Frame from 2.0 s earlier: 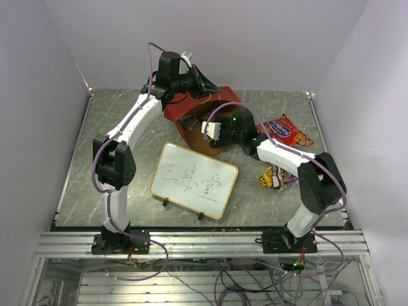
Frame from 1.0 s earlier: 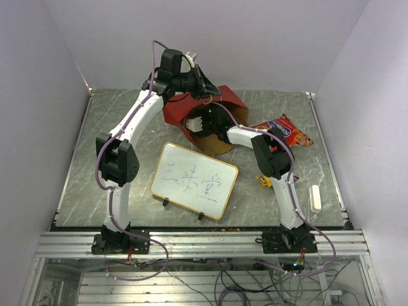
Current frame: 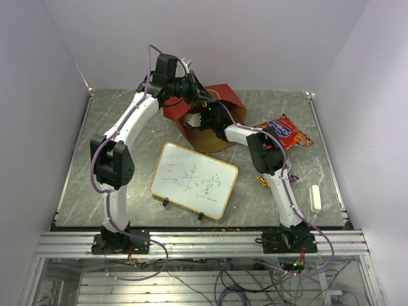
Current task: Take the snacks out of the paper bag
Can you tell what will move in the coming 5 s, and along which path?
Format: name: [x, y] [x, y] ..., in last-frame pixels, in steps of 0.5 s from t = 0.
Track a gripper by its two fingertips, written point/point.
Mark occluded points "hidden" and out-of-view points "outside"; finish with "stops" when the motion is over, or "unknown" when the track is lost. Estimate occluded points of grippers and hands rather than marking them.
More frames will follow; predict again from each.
red paper bag: [205, 117] [211, 121] [211, 120] [194, 108] [201, 110] [206, 125] [209, 125] stops
purple and silver snack packet: hidden hidden hidden [190, 113] [193, 117] [217, 118] [237, 132] [269, 163] [289, 170] [289, 169] [291, 167]
robot's left gripper: [216, 100]/[216, 100] [216, 96]/[216, 95] [214, 93]/[214, 93] [198, 58]/[198, 58] [211, 87]/[212, 87] [220, 94]/[220, 94] [220, 101]/[220, 101] [220, 103]/[220, 102] [220, 102]/[221, 102] stops
robot's right gripper: [202, 114]/[202, 114] [206, 124]/[206, 124] [210, 124]/[210, 123] [198, 108]/[198, 107] [199, 118]/[199, 117] [212, 115]/[212, 115] [228, 135]/[228, 135] [264, 142]/[264, 142] [294, 156]/[295, 156] [285, 160]/[285, 160] [279, 158]/[290, 162]

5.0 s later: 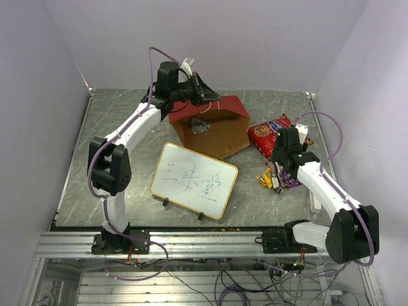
red paper bag: [210, 125] [210, 125] [209, 125] [210, 125] [210, 125] [210, 125] [210, 125] [210, 123] [209, 120] [205, 112] [199, 103]
small silver snack packet: [200, 126] [200, 126] [200, 126] [200, 126] [200, 126] [199, 126] [197, 126] [198, 125] [207, 125] [218, 110] [234, 91]
robot's left gripper: [223, 99]/[223, 99] [223, 99]/[223, 99] [222, 100]/[223, 100] [224, 96]/[224, 95] [225, 95]/[226, 95] [226, 94]/[227, 94] [227, 95]/[227, 95] [219, 91]/[219, 91] [217, 80]/[217, 80] [211, 63]/[211, 63] [167, 66]/[167, 66]
robot's right gripper: [278, 156]/[291, 160] [259, 138]/[279, 141] [216, 141]/[232, 127] [212, 148]/[219, 127] [210, 146]/[213, 130] [198, 134]/[200, 119] [195, 130]/[199, 118] [199, 124]/[199, 124] [204, 125]/[204, 125] [215, 108]/[215, 108] [231, 92]/[231, 92]

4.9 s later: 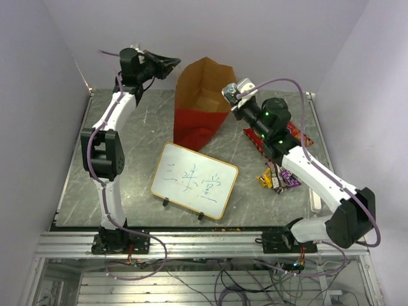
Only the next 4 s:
red paper bag: [201, 104] [191, 99] [193, 99] [195, 99] stops
small silver snack packet: [229, 92] [246, 91] [252, 122] [258, 154] [257, 167] [252, 170] stops
robot's left gripper: [180, 61]/[180, 60] [159, 71]/[160, 65] [155, 82]/[161, 64] [145, 92]/[155, 74] [175, 113]/[190, 100] [207, 138]/[225, 131] [187, 147]/[206, 144] [139, 106]/[165, 102] [108, 111]/[134, 105]
robot's right gripper: [226, 93]/[226, 93] [241, 94]/[241, 94] [247, 112]/[247, 112] [255, 141]/[255, 141] [249, 154]/[249, 154] [249, 158]/[256, 158] [242, 140]/[264, 142] [287, 137]/[308, 140] [276, 119]/[297, 124]

